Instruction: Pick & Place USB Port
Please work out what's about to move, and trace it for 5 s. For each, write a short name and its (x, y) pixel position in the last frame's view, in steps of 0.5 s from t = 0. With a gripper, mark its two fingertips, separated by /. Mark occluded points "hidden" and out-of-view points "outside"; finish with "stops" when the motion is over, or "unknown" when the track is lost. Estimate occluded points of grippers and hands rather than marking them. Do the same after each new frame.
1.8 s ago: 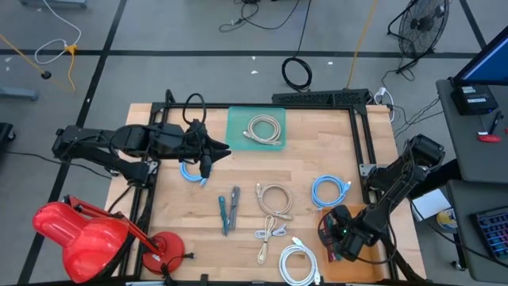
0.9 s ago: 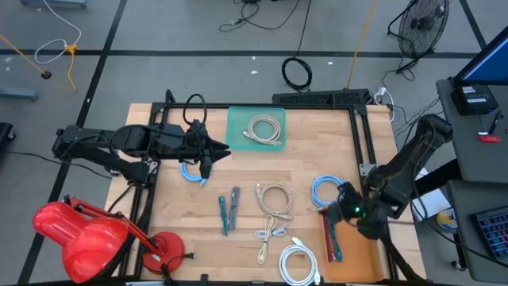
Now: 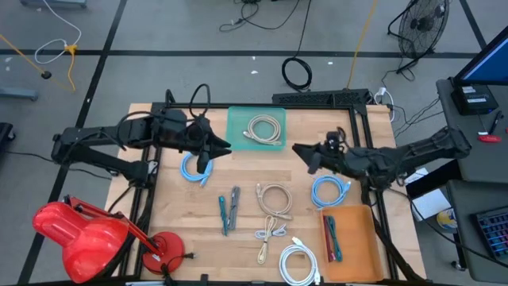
beige coiled cable: (274, 200) (274, 200) (274, 200) (274, 200) (274, 200) (274, 200) (274, 200) (271, 193) (271, 150) (271, 107) (271, 64)
robot's left gripper: (231, 146)/(232, 152) (229, 144)/(230, 149) (226, 147)/(226, 153) (226, 147)/(226, 153) (225, 149)/(225, 155) (224, 149)/(225, 155) (224, 149)/(225, 155) (224, 145)/(225, 150) stops
robot's right gripper: (292, 146)/(294, 145) (269, 172)/(271, 171) (281, 195)/(284, 192) (289, 192)/(294, 188) (284, 195)/(289, 190) (285, 193)/(287, 191) (285, 191)/(285, 191) (282, 185)/(282, 185) (267, 160)/(267, 160) (268, 104)/(268, 104) (282, 65)/(282, 65)

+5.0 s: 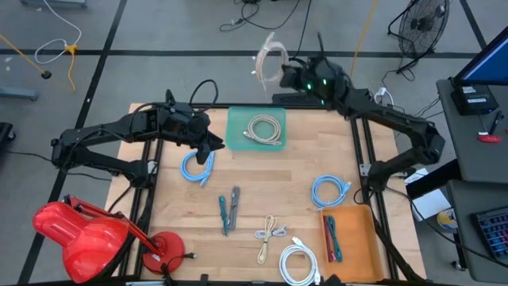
beige coiled cable: (271, 64) (262, 89) (259, 121) (264, 127) (265, 126) (264, 125) (267, 117) (268, 103) (267, 100) (268, 101) (268, 108)
robot's left gripper: (223, 142)/(225, 146) (217, 145)/(219, 149) (217, 114)/(220, 120) (236, 111)/(240, 116) (240, 117)/(240, 116) (235, 116)/(235, 116) (230, 113)/(234, 116) (256, 120)/(256, 121) (244, 106)/(249, 110) (249, 108)/(254, 112) (254, 111)/(259, 116)
robot's right gripper: (282, 65)/(282, 65) (273, 77)/(273, 76) (269, 113)/(269, 113) (279, 114)/(280, 114) (278, 115)/(278, 115) (277, 115)/(277, 114) (282, 104)/(283, 104) (276, 93)/(277, 93) (278, 90)/(279, 90) (279, 93)/(280, 93) (280, 97)/(280, 97)

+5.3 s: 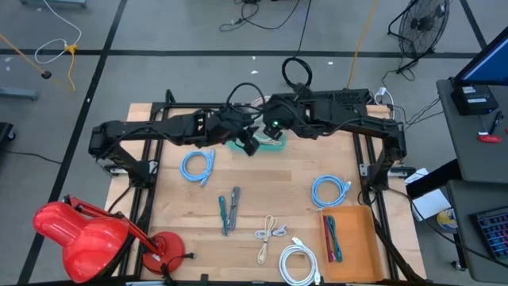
beige coiled cable: (268, 115) (272, 111) (271, 114) (268, 122) (271, 124) (274, 121) (275, 120) (274, 122) (271, 125) (270, 112) (264, 113)
robot's left gripper: (254, 122)/(259, 127) (255, 128)/(257, 133) (261, 123)/(262, 128) (260, 126)/(263, 131) (248, 132)/(247, 138) (259, 135)/(258, 140) (258, 127)/(258, 132) (252, 121)/(256, 132) (256, 116)/(259, 128) (257, 112)/(264, 122) (246, 103)/(251, 110)
robot's right gripper: (279, 103)/(280, 103) (288, 100)/(289, 100) (286, 105)/(286, 104) (281, 115)/(281, 114) (291, 112)/(291, 111) (288, 111)/(288, 111) (288, 112)/(288, 112) (287, 114)/(287, 114) (287, 114)/(287, 114) (285, 104)/(285, 103) (274, 108)/(274, 108)

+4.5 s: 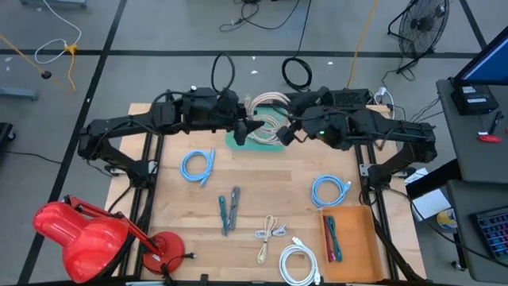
beige coiled cable: (270, 112) (264, 113) (259, 115) (257, 120) (256, 125) (254, 129) (250, 127) stops
robot's left gripper: (257, 112)/(264, 122) (246, 103)/(251, 110) (245, 97)/(251, 102) (243, 111)/(245, 112) (235, 120)/(238, 120) (236, 136)/(238, 136) (235, 132)/(237, 131) (234, 131)/(242, 130) (235, 132)/(241, 131) (242, 123)/(242, 124) (243, 129)/(243, 129)
robot's right gripper: (285, 104)/(285, 103) (274, 108)/(274, 108) (270, 112)/(270, 112) (261, 124)/(265, 119) (266, 124)/(270, 119) (264, 135)/(267, 130) (264, 143)/(267, 137) (264, 144)/(267, 138) (265, 144)/(268, 138) (272, 134)/(273, 132) (273, 131)/(273, 131)

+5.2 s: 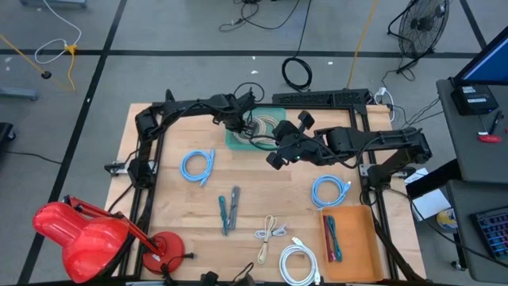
beige coiled cable: (250, 130) (249, 130) (245, 131) (246, 131) (242, 131) (239, 133) (240, 137) (241, 140) (242, 141) (238, 142) (237, 144)
beige coiled cable: (263, 130) (263, 130) (260, 130) (260, 130) (257, 131) (256, 132) (257, 135) (258, 137) (259, 137) (256, 137) (255, 139)
green plastic tray: (256, 129) (256, 129) (252, 130) (252, 130) (250, 130) (249, 132) (249, 135) (250, 138) (251, 138) (248, 139) (247, 141)
robot's left gripper: (239, 130)/(239, 130) (233, 130)/(233, 130) (233, 131)/(233, 131) (231, 133)/(231, 133) (228, 133)/(228, 133) (226, 135)/(226, 135) (230, 127)/(230, 127) (246, 127)/(246, 127) (252, 124)/(252, 124) (246, 133)/(246, 133) (247, 128)/(247, 128)
robot's right gripper: (273, 131)/(273, 131) (273, 131)/(273, 131) (279, 127)/(279, 127) (283, 137)/(283, 137) (273, 141)/(273, 141) (279, 142)/(279, 142) stops

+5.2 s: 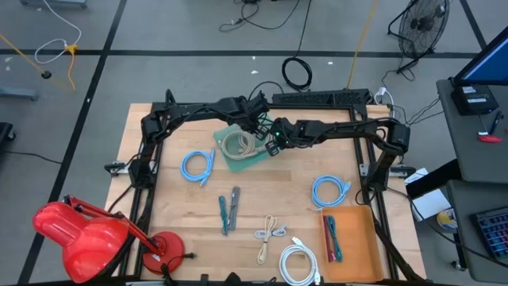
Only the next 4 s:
beige coiled cable: (237, 145) (237, 145) (239, 145) (244, 142) (248, 138) (251, 135) (253, 132) (254, 128) (256, 125)
beige coiled cable: (254, 139) (257, 138) (257, 139) (261, 136) (266, 132) (268, 130) (269, 129) (270, 126) (270, 124)
green plastic tray: (246, 141) (248, 141) (249, 141) (253, 138) (259, 134) (261, 132) (262, 129) (262, 126) (263, 124)
robot's left gripper: (254, 127)/(254, 127) (250, 127)/(250, 127) (214, 152)/(214, 152) (216, 169)/(216, 169) (227, 141)/(227, 141) (238, 146)/(238, 146) (250, 168)/(250, 168) (245, 156)/(245, 156) (243, 145)/(243, 145)
robot's right gripper: (279, 140)/(279, 140) (276, 125)/(276, 125) (286, 129)/(286, 129) (285, 135)/(285, 135) (285, 142)/(285, 142) (285, 143)/(285, 143) stops

